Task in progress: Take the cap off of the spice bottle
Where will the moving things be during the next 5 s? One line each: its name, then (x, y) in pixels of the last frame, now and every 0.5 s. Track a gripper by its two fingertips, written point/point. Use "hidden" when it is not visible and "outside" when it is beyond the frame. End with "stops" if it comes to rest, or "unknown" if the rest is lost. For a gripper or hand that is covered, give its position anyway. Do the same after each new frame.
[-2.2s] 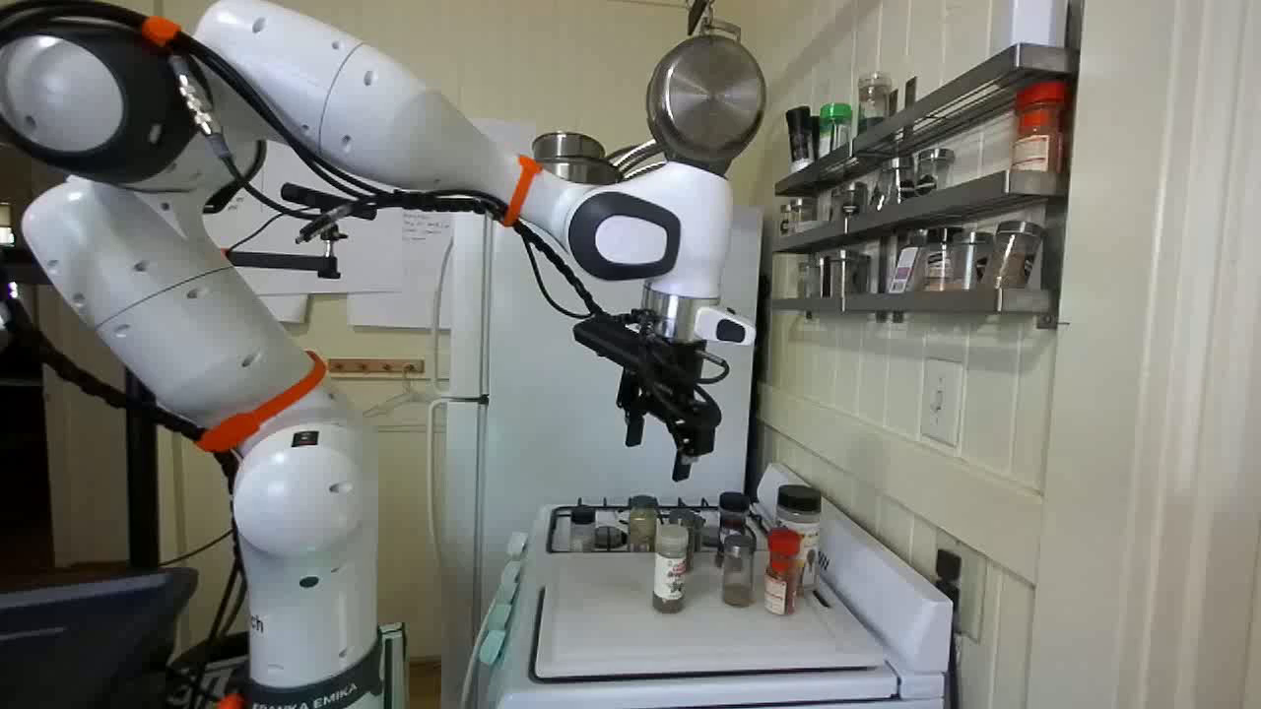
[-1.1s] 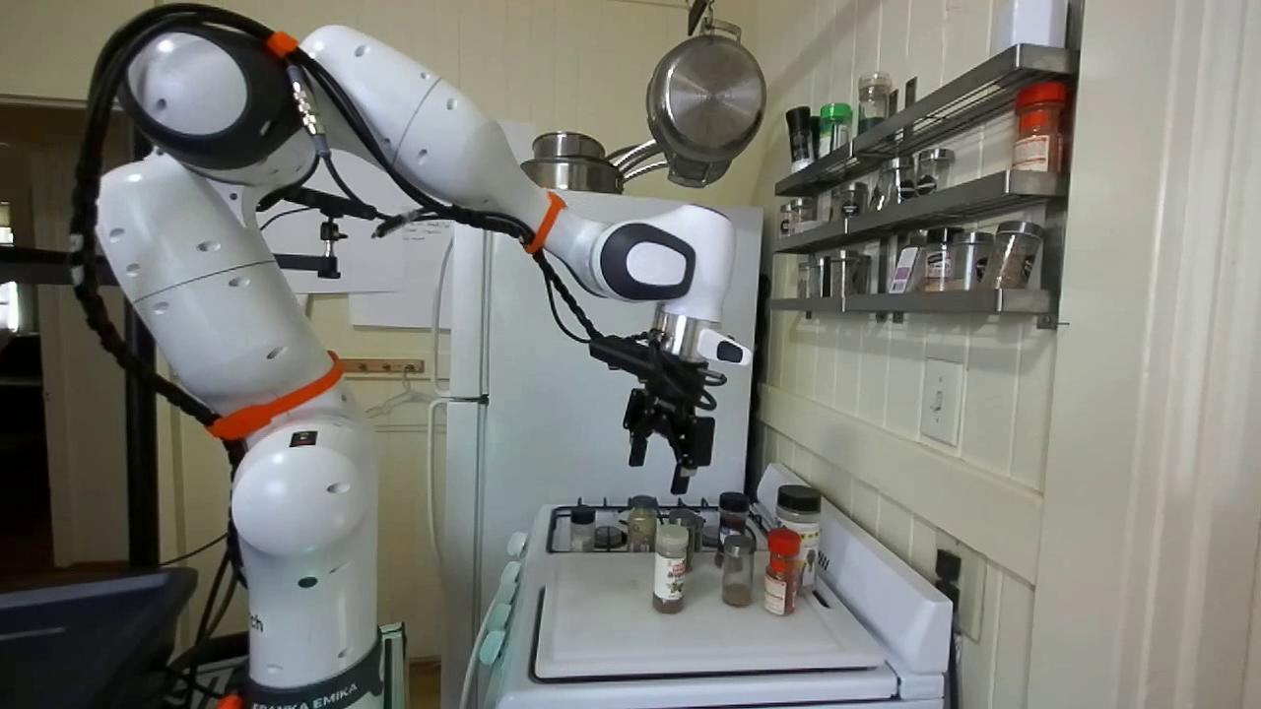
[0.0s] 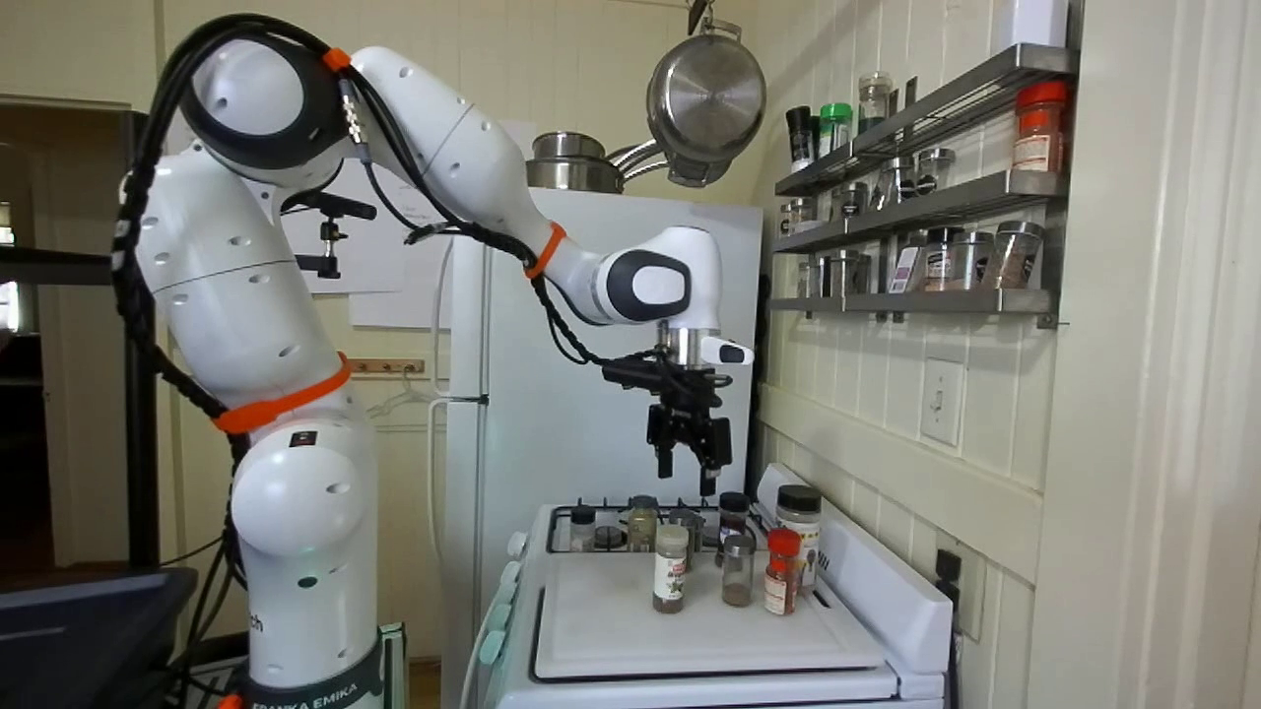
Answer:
gripper: (707, 495)/(667, 480) (700, 512)/(661, 493) (681, 527)/(656, 513) (676, 531)/(651, 516) (678, 535)/(657, 523) (679, 539)/(657, 527) (685, 541)/(660, 527) stops

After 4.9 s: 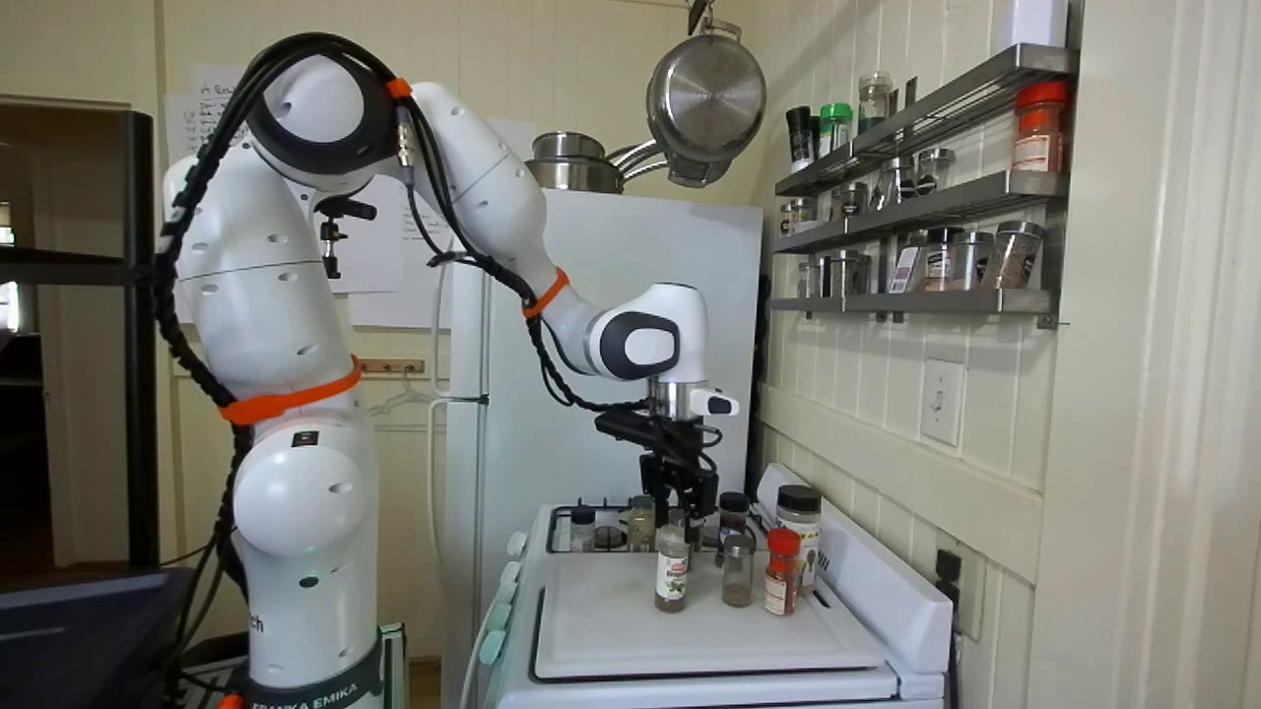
spice bottle with white label: (672, 567) (670, 567) (671, 564) (673, 559) (675, 551) (675, 542) (670, 538) (665, 540) (661, 551) (665, 564) (677, 564)
translucent bottle cap: (674, 530) (672, 530) (673, 526) (674, 522) (675, 514) (675, 505) (671, 501) (667, 504) (664, 513) (668, 522) (679, 520)
gripper: (691, 541)/(663, 528) (690, 541)/(664, 529) (689, 539)/(667, 529) (690, 531)/(668, 522) (691, 525)/(670, 517) (691, 513)/(669, 505) (686, 508)/(662, 502) (683, 510)/(657, 503) (671, 525)/(647, 514) (686, 534)/(660, 527) (699, 530)/(670, 525)

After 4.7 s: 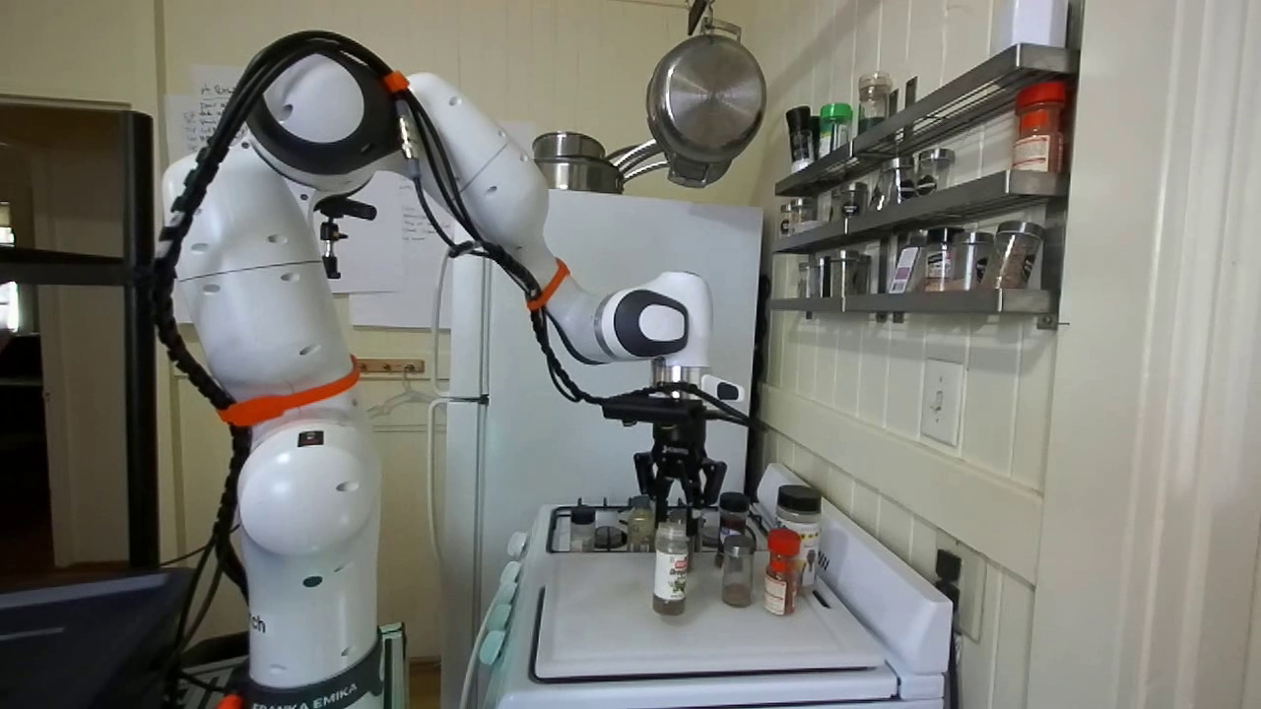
translucent bottle cap: (674, 522) (684, 518) (684, 520) (685, 520) (686, 518) (681, 509) (656, 502) (626, 519) (613, 536) (617, 548) (627, 552)
gripper: (691, 535)/(663, 529) (701, 529)/(672, 525) (700, 533)/(671, 529) (702, 532)/(672, 528) (704, 528)/(675, 525) (700, 513)/(671, 510) (674, 502)/(647, 500) (639, 526)/(613, 521) (626, 544)/(603, 537) (631, 550)/(609, 544) (640, 562)/(618, 557)

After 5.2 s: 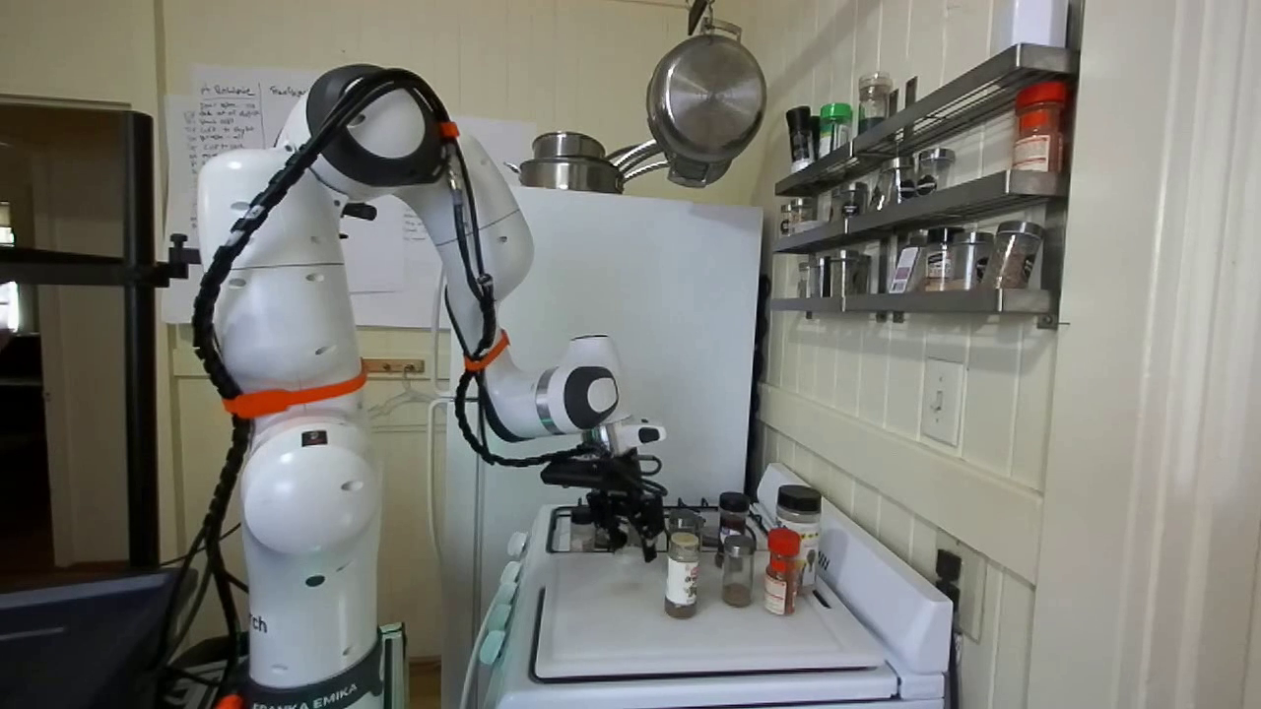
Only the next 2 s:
gripper: (650, 558)/(620, 553) (654, 547)/(614, 541) (643, 557)/(605, 549) (639, 547)/(601, 539) (594, 476)/(562, 461)

